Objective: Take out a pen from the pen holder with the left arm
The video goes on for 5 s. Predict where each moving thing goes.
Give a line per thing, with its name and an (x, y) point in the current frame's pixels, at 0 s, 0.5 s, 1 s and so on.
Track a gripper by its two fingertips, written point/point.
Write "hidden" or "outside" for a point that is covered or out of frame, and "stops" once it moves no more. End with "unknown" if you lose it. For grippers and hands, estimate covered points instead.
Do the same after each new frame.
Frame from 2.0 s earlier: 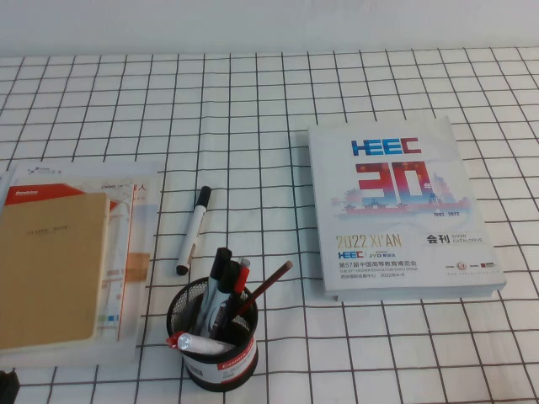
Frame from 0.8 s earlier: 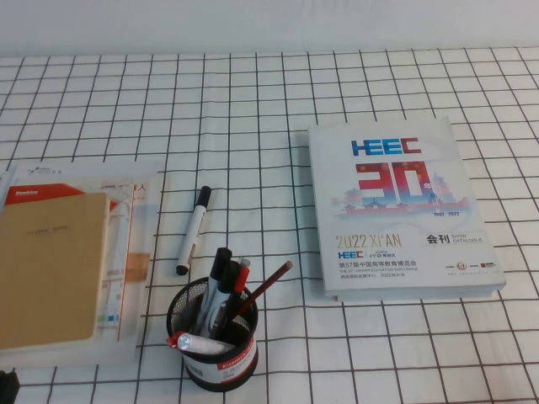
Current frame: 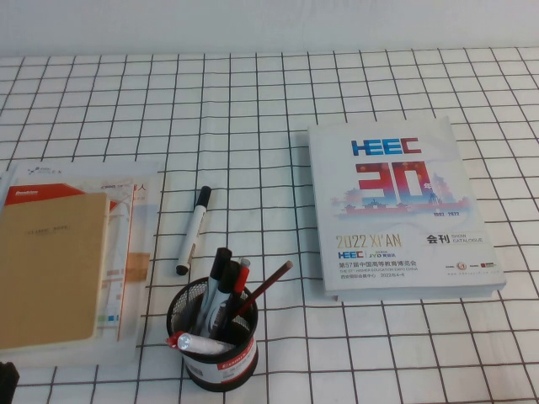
black robot gripper: (11, 364)/(18, 374) (2, 343)/(9, 350) (2, 341)/(9, 348) (23, 311)/(30, 326) (75, 272)/(79, 290) (174, 255)/(174, 271) (263, 286)/(272, 303) (270, 272)/(296, 301) (272, 258)/(302, 281) (273, 248)/(302, 269) (282, 251)/(294, 260)

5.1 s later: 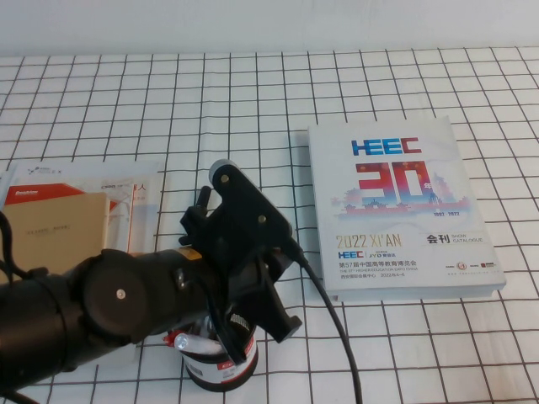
red pencil: (248, 297) (275, 246) (298, 230) (265, 204) (204, 163) (159, 145) (150, 160) (161, 180) (172, 203) (184, 226) (168, 208)
black robot gripper: (285, 252)/(291, 258) (316, 186)/(325, 196) (336, 170)/(345, 179) (300, 138)/(311, 148) (233, 90)/(247, 99) (184, 65)/(198, 72) (163, 90)/(175, 96) (161, 131)/(172, 135) (179, 162)/(189, 166) (196, 194)/(205, 196) (175, 148)/(199, 157)

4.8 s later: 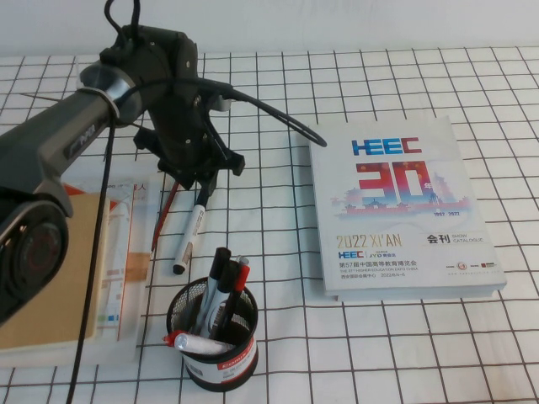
black robot gripper: (185, 187)/(210, 194) (158, 91)/(184, 102) (67, 29)/(99, 36) (28, 144)/(45, 159) (4, 212)/(12, 232) outside outside outside outside outside outside

